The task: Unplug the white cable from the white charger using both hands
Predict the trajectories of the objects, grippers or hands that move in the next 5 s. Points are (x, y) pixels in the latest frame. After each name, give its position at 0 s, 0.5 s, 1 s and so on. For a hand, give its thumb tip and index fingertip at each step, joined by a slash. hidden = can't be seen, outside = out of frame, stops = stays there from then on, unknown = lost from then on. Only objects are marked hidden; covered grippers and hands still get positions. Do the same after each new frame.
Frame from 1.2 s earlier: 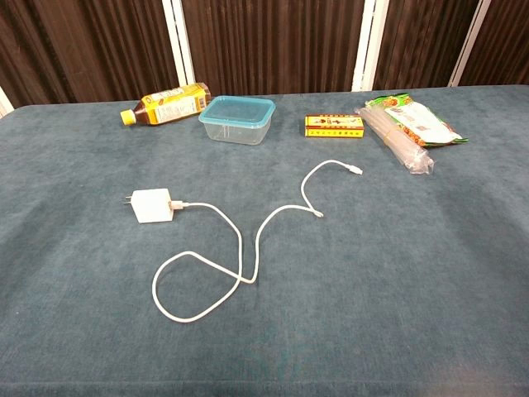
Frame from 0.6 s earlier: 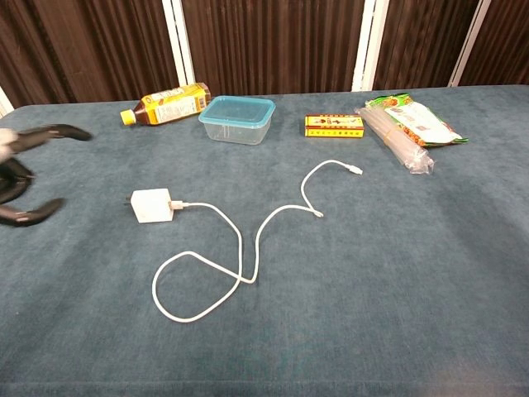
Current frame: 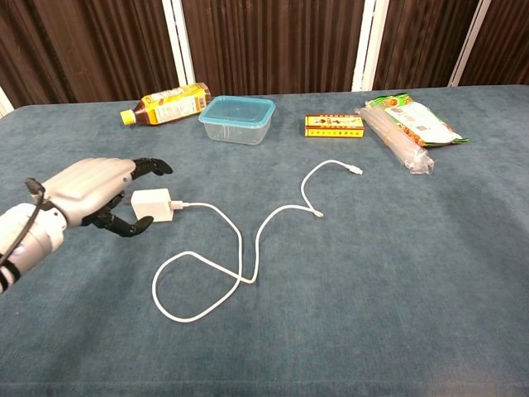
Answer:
white charger: (152, 205) (152, 205) (158, 202) (163, 199) (168, 199) (169, 196) (164, 193) (162, 191) (160, 190) stops
white cable: (245, 241) (245, 241) (247, 241) (252, 240) (255, 241) stops
left robot hand: (152, 218)/(171, 172) (155, 218)/(166, 189) (164, 213)/(167, 187) (172, 212)/(174, 182) (178, 213)/(181, 179) (178, 210)/(182, 176) (174, 207)/(179, 173) (172, 205)/(177, 170) (170, 204)/(176, 169) stops
right robot hand: outside outside outside (449, 200)/(422, 131) (352, 202)/(337, 152) (259, 200)/(255, 170) (212, 196)/(214, 178) (201, 196)/(204, 180) (194, 194)/(200, 179) (191, 190)/(200, 177) (193, 186)/(203, 175)

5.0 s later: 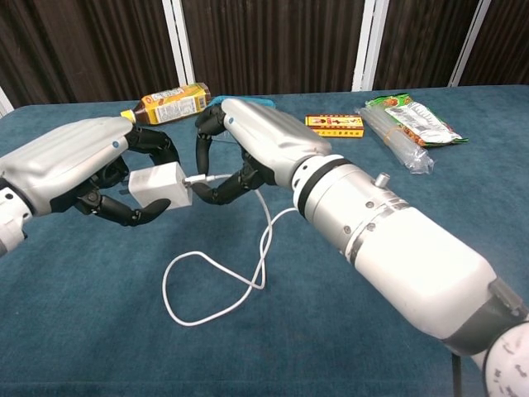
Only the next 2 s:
white charger: (160, 186) (158, 193) (154, 214) (165, 227) (169, 227)
white cable: (255, 237) (264, 240) (279, 243) (289, 239) (287, 240)
left robot hand: (169, 201)/(175, 165) (166, 208)/(173, 174) (161, 226)/(168, 197) (163, 232)/(175, 211) (125, 196)/(149, 167)
right robot hand: (193, 186)/(203, 175) (242, 180)/(253, 172) (311, 194)/(310, 178) (341, 200)/(323, 155) (394, 207)/(363, 130)

